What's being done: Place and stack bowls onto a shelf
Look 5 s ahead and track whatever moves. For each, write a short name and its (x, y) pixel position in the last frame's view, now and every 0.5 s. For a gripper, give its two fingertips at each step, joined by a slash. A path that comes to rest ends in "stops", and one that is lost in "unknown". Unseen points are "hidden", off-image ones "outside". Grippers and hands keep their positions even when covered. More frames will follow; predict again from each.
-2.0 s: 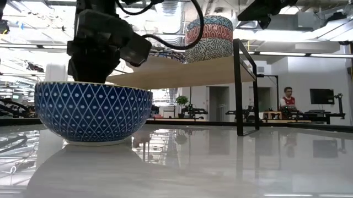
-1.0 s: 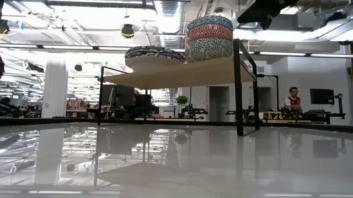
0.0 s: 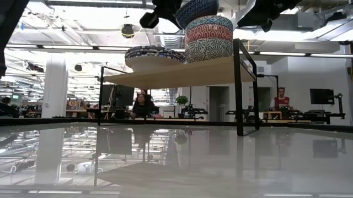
dark blue patterned bowl: (198, 15) (198, 17) (205, 16) (207, 19) (207, 21) (208, 23) (208, 24) (207, 23) (205, 22) stops
robot's left gripper: (183, 26)/(183, 26) (183, 30)/(184, 30) (189, 26)/(191, 25) (191, 33)/(193, 31) (192, 31)/(194, 28) (190, 34)/(197, 24) (192, 30)/(199, 20) (191, 31)/(198, 21) (191, 31)/(198, 21) (189, 33)/(196, 26) (192, 21)/(199, 9)
robot's right gripper: (239, 24)/(239, 24) (239, 25)/(239, 25) (239, 25)/(239, 25) (239, 25)/(239, 25) (237, 21)/(237, 21) (233, 4)/(233, 5) (223, 14)/(223, 15) (231, 23)/(231, 24) (228, 31)/(228, 32) (227, 22)/(226, 23) (230, 2)/(230, 3)

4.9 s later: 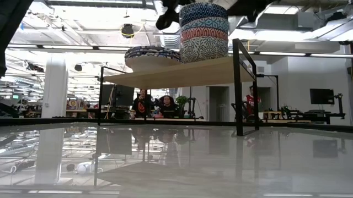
robot's left gripper: (193, 26)/(200, 16) outside outside outside (89, 16)/outside (85, 27)/(72, 10) (81, 23)/(65, 6) (52, 12)/outside (71, 37)/(53, 18) (78, 43)/(63, 25) (78, 43)/(63, 25)
robot's right gripper: (227, 13)/(227, 14) outside outside (281, 24)/(281, 26) (276, 35)/(275, 36) (275, 60)/(275, 62) (275, 65)/(274, 66) stops

